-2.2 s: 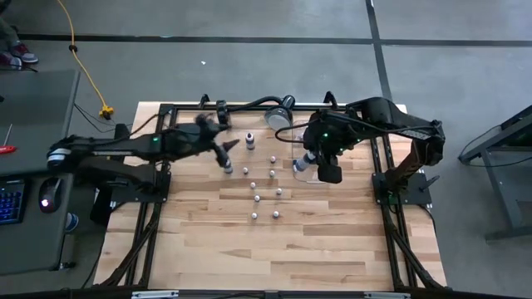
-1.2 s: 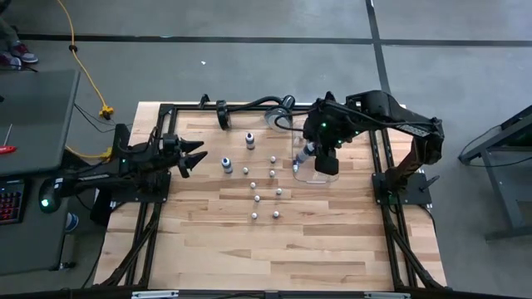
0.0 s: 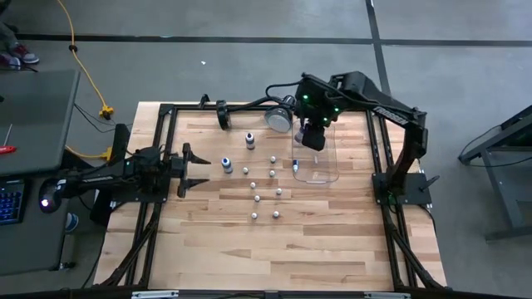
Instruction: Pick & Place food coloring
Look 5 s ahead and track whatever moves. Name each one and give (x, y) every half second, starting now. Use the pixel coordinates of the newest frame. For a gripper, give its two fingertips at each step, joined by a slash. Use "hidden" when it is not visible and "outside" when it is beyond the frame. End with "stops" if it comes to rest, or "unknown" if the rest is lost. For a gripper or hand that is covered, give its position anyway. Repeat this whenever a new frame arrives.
robot's right gripper: (306, 133)/(308, 126) (306, 127)/(308, 120) (303, 127)/(306, 121) (301, 123)/(306, 119) (312, 131)/(317, 126) (310, 146)/(314, 141) (306, 150)/(308, 145) (299, 145)/(301, 139) (300, 144)/(301, 138) stops

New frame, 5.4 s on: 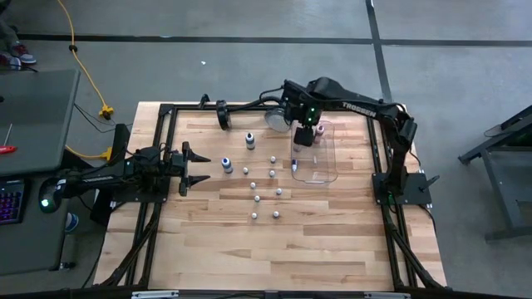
robot's right gripper: (302, 136)/(305, 125) (305, 148)/(304, 138) (308, 168)/(304, 156) (351, 176)/(347, 162) (348, 208)/(345, 196) (320, 234)/(317, 222) (287, 233)/(283, 221) (279, 222)/(276, 210) (277, 217)/(275, 205) (277, 219)/(275, 208) (276, 217)/(275, 210)

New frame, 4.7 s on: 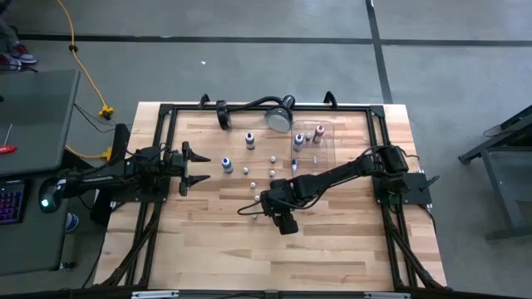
robot's right gripper: (276, 218)/(274, 208) (276, 217)/(275, 211) (276, 216)/(275, 214) (279, 214)/(278, 212) (273, 200)/(273, 197) (287, 177)/(288, 175) (315, 160)/(316, 158) (318, 151)/(319, 150) (314, 151)/(316, 150) (310, 148)/(311, 147) (308, 153)/(309, 152)

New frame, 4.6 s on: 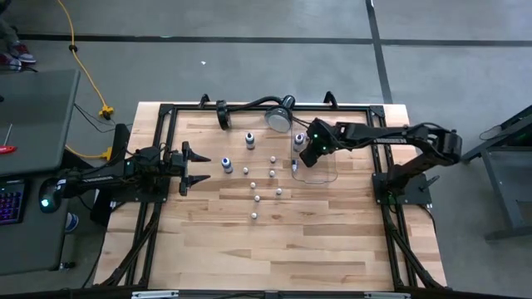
robot's right gripper: (309, 150)/(310, 149) (307, 153)/(308, 152) (307, 154)/(308, 152) (306, 156)/(310, 152) (305, 151)/(311, 143) (304, 145)/(309, 136) (305, 163)/(308, 153) (312, 188)/(313, 175) (339, 186)/(341, 172) (338, 212)/(337, 200) (318, 220)/(315, 208)

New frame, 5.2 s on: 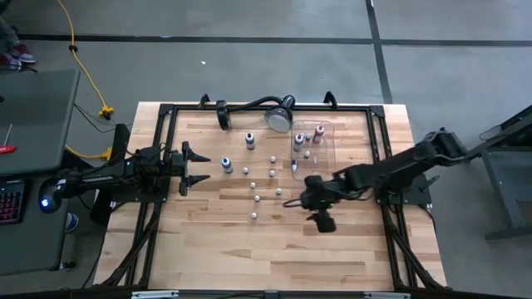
robot's right gripper: (306, 219)/(303, 207) (279, 218)/(275, 207) (264, 218)/(259, 207) (256, 218)/(250, 208) (257, 219)/(252, 210) (256, 219)/(251, 211) (255, 218)/(252, 211) (255, 219)/(252, 212) (254, 219)/(252, 213) (254, 218)/(252, 215) (250, 203)/(249, 201)

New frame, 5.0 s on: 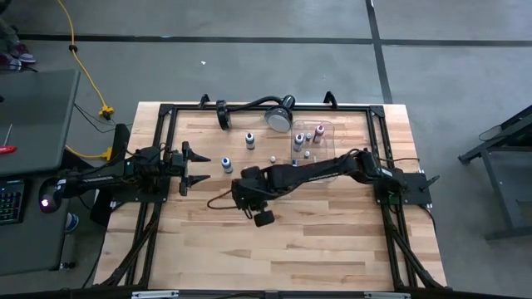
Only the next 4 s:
robot's right gripper: (250, 203)/(249, 201) (265, 187)/(266, 184) (288, 181)/(290, 179) (310, 167)/(312, 165) (320, 148)/(322, 146) (320, 149)/(322, 147) (316, 151)/(318, 150) (313, 149)/(315, 148) (311, 149)/(313, 147)

